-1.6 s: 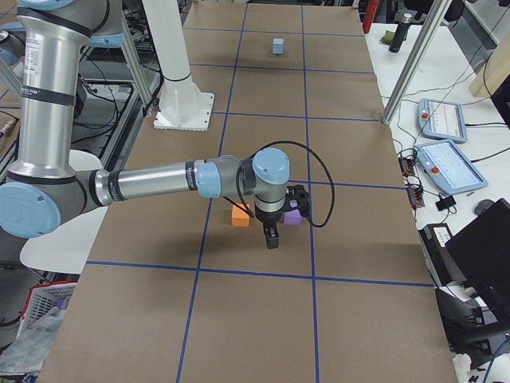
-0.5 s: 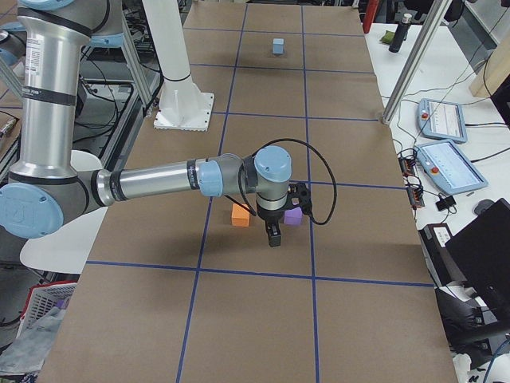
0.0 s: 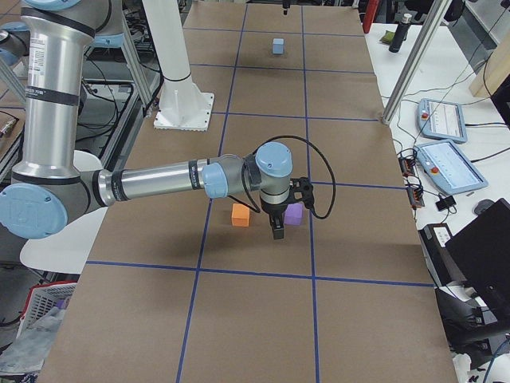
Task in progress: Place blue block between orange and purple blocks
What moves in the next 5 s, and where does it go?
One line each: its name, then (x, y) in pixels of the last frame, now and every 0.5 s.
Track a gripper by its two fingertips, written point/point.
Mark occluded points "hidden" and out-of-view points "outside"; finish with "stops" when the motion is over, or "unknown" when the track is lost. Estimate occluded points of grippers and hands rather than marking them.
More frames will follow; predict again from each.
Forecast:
light blue block: (278, 46) (278, 46) (278, 46) (281, 49) (285, 53) (287, 61) (274, 91) (272, 107) (273, 113) stops
robot's left gripper: (288, 7)/(285, 13) (282, 30)/(281, 36) (278, 39)/(277, 47) (277, 44)/(276, 49) (284, 47)/(283, 51) (284, 61)/(284, 66) (270, 92)/(270, 98) (269, 108)/(269, 114) (274, 97)/(275, 108) (284, 64)/(282, 73) (294, 31)/(289, 39)
robot's right gripper: (272, 211)/(277, 236) (273, 209)/(278, 233) (272, 209)/(277, 234) (272, 209)/(277, 234) (272, 208)/(277, 233) (272, 208)/(277, 233) (272, 208)/(277, 233) (272, 208)/(277, 233) (274, 204)/(278, 229) (281, 165)/(283, 188) (277, 121)/(277, 138)

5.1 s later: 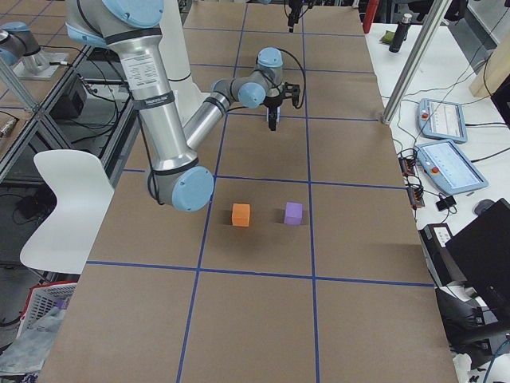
light blue block: (273, 113) (273, 113) (273, 113) (273, 114) (276, 116) (286, 121) (287, 155) (284, 187) (277, 200) (269, 214) (267, 216)
robot's left gripper: (295, 22)/(290, 31) outside/(290, 4) outside outside outside stops
robot's right gripper: (274, 113)/(273, 129) (274, 98)/(272, 111) (274, 101)/(273, 113) (271, 109)/(271, 121) (273, 113)/(273, 120) (284, 118)/(284, 126) (292, 146)/(293, 156) (278, 188)/(279, 200) (270, 205)/(268, 217) (267, 209)/(266, 221) (267, 199)/(267, 219)

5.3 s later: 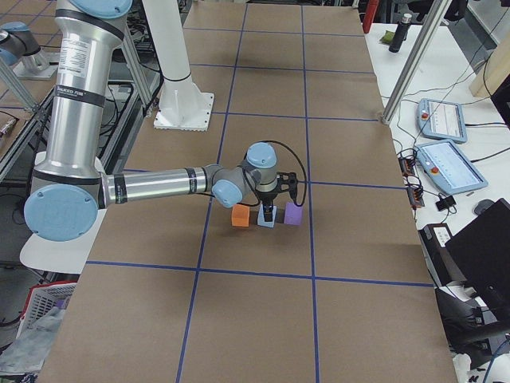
robot's right gripper: (269, 199)/(270, 220) (273, 218)/(277, 243) (264, 226)/(268, 252) (264, 225)/(268, 251) (264, 225)/(268, 251) (263, 222)/(267, 248) (263, 220)/(267, 246) (263, 216)/(266, 242) stops

